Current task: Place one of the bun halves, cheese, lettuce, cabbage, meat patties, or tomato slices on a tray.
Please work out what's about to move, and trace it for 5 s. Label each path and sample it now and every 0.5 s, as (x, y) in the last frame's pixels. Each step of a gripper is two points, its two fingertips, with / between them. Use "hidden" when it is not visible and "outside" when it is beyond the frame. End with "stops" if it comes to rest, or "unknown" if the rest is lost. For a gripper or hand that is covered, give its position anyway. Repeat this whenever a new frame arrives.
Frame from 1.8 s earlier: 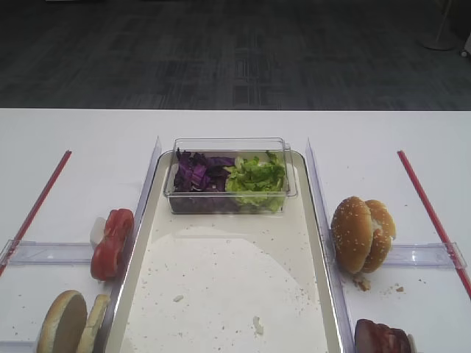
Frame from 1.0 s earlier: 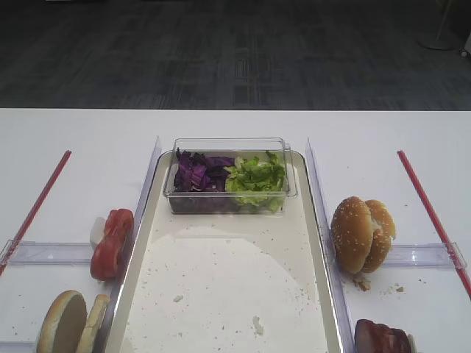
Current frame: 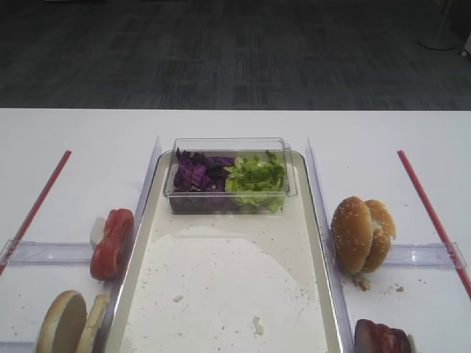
robot's left gripper: outside outside outside outside outside/(3, 280) outside/(23, 295) (26, 317)/(69, 318) (59, 337)/(103, 345) (67, 323)/(109, 331) (84, 332)/(122, 341) (86, 335)/(122, 344)

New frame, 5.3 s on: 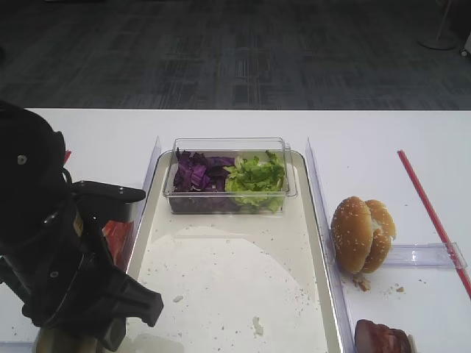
pale bun half: (91, 331) (88, 331) (85, 330) (82, 330) (92, 305) (106, 275) (119, 265) (148, 270) (183, 223) (193, 204) (209, 215)
golden-crusted bun half: (58, 329) (57, 329) (56, 329) (55, 329) (64, 332) (76, 335) (94, 335) stops
robot's left gripper: (88, 334)/(115, 341) (86, 330)/(103, 334) (88, 334)/(95, 336) (89, 333)/(92, 334) (102, 283)/(105, 284) (108, 262)/(110, 263) (120, 253)/(122, 254) (149, 257)/(151, 258) (178, 211)/(179, 211) (188, 194)/(189, 193) (206, 203)/(207, 202)

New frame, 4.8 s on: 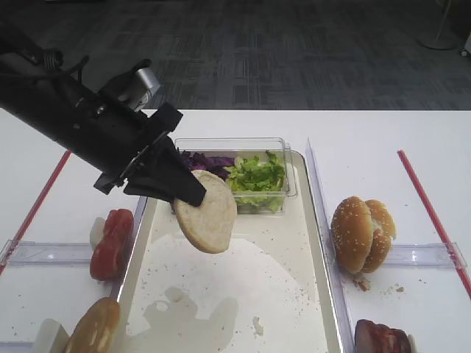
pale bun half: (205, 212) (215, 221) (218, 246) (228, 278) (219, 268) (218, 265) (217, 263) (216, 263) (216, 273) (218, 276) (219, 278)
robot's left gripper: (199, 201)/(200, 200) (210, 210)/(210, 210) (211, 238)/(212, 237) (223, 269)/(224, 268) (212, 258)/(213, 258) (210, 255)/(211, 254) (210, 255)/(211, 254) (208, 258)/(213, 252) (200, 270)/(211, 257) (196, 275)/(210, 260) (189, 252)/(204, 239)

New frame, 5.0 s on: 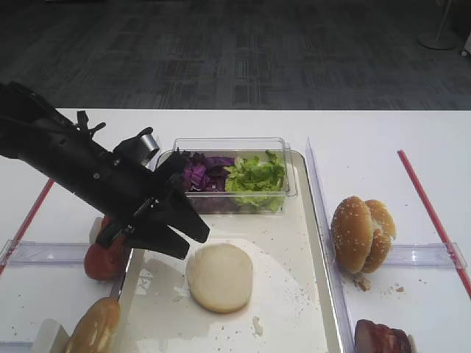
robot's left gripper: (190, 252)/(205, 239) (190, 238)/(205, 226) (189, 190)/(204, 179) (138, 163)/(156, 159) (93, 166)/(116, 167) (39, 158)/(90, 168) (18, 151)/(69, 165) outside/(26, 158) outside/(7, 124) outside outside

